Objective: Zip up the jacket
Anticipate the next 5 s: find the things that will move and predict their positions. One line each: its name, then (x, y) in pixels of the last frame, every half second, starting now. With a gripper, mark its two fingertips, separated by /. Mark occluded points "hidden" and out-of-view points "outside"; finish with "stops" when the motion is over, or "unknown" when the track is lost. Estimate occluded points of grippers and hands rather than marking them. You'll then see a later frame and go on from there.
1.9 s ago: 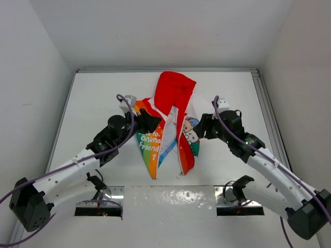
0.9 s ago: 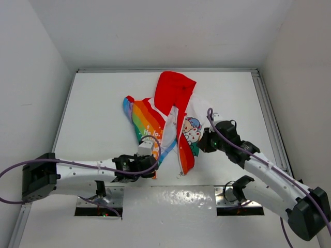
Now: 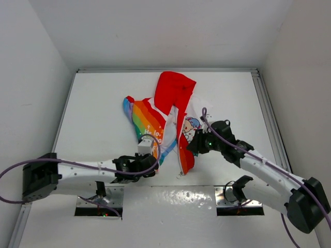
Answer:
robot's left gripper: (154, 163)/(154, 163) (153, 144)/(153, 144) (157, 145)/(157, 145) (157, 146)/(157, 146) (153, 144)/(158, 145) (152, 144)/(156, 144) (155, 140)/(159, 140) (157, 140)/(157, 140) (155, 139)/(155, 139) (152, 135)/(152, 135) (156, 135)/(156, 135)
robot's right gripper: (186, 147)/(189, 146) (165, 143)/(169, 143) (161, 143)/(163, 144) (160, 145)/(160, 145) (157, 139)/(157, 139) (156, 138)/(156, 138) (157, 139)/(157, 139) (157, 138)/(157, 138) (157, 137)/(157, 139) (174, 141)/(174, 141) (187, 165)/(187, 165)

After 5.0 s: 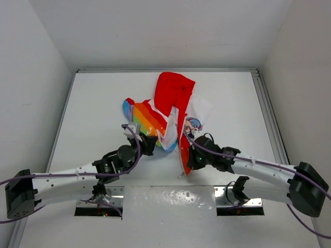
robot's right gripper: (187, 164)/(187, 164) (187, 167)/(191, 165) (188, 171)/(192, 168) (188, 169)/(188, 169) (185, 166)/(185, 166) (174, 145)/(174, 145) (170, 143)/(170, 143) stops

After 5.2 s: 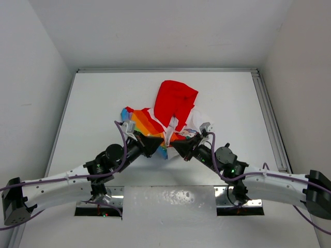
robot's left gripper: (162, 137)/(162, 137) (163, 138)/(163, 138) (162, 141)/(162, 141) (161, 142)/(161, 142) (161, 144)/(161, 144) (161, 145)/(161, 145) (162, 147)/(162, 147) (165, 151)/(165, 151) (165, 157)/(165, 157) stops
robot's right gripper: (171, 141)/(171, 141) (171, 140)/(171, 140) (168, 137)/(168, 137) (167, 136)/(167, 136) (166, 137)/(166, 137) (165, 135)/(165, 135) (167, 138)/(167, 138) (169, 142)/(169, 142) (169, 145)/(179, 141) (173, 171)/(176, 169) (169, 170)/(172, 167)

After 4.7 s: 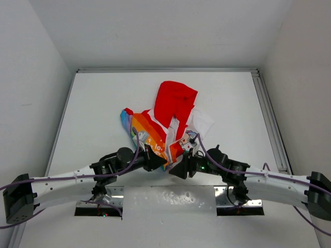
robot's left gripper: (166, 159)/(166, 159) (166, 160)/(166, 160) (167, 161)/(167, 161) (167, 162)/(167, 162) (167, 161)/(167, 161) (164, 160)/(164, 160) (162, 164)/(162, 164) (162, 171)/(162, 171) (163, 173)/(163, 173) stops
robot's right gripper: (169, 171)/(173, 167) (168, 168)/(172, 165) (168, 166)/(171, 164) (170, 167)/(171, 166) (168, 167)/(168, 167) (166, 160)/(166, 160) (163, 142)/(163, 142) (158, 139)/(158, 139) (164, 155)/(164, 155) (160, 166)/(163, 162) (163, 168)/(165, 164)

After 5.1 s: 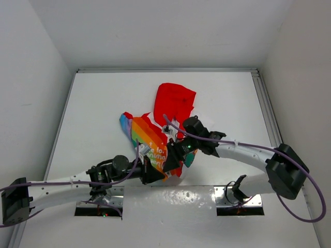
robot's right gripper: (163, 170)/(165, 165) (164, 173)/(165, 168) (164, 172)/(165, 170) (165, 172)/(165, 171) (165, 169)/(166, 168) (163, 156)/(163, 156) (170, 170)/(170, 169) (172, 181)/(176, 179) (167, 175)/(169, 174) (168, 179)/(171, 178) (167, 179)/(168, 179)

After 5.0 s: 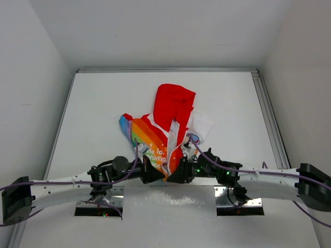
rainbow jacket with red hood: (167, 131) (167, 131) (167, 131) (167, 131) (167, 130) (167, 131) (172, 126) (176, 125) stops
robot's left gripper: (165, 174)/(165, 174) (164, 174)/(164, 174) (163, 173)/(163, 173) (162, 178)/(162, 178) (158, 163)/(161, 164) (135, 137)/(139, 136) (150, 117)/(151, 117) (155, 104)/(163, 102) (140, 137)/(140, 137) (138, 152)/(138, 152) (137, 154)/(139, 153)
robot's right gripper: (167, 179)/(168, 179) (166, 178)/(166, 178) (162, 167)/(162, 167) (160, 155)/(160, 155) (169, 146)/(169, 146) (177, 159)/(177, 159) (168, 165)/(168, 165) (147, 166)/(151, 167) (169, 157)/(169, 157) (158, 170)/(158, 170) (151, 173)/(153, 171)

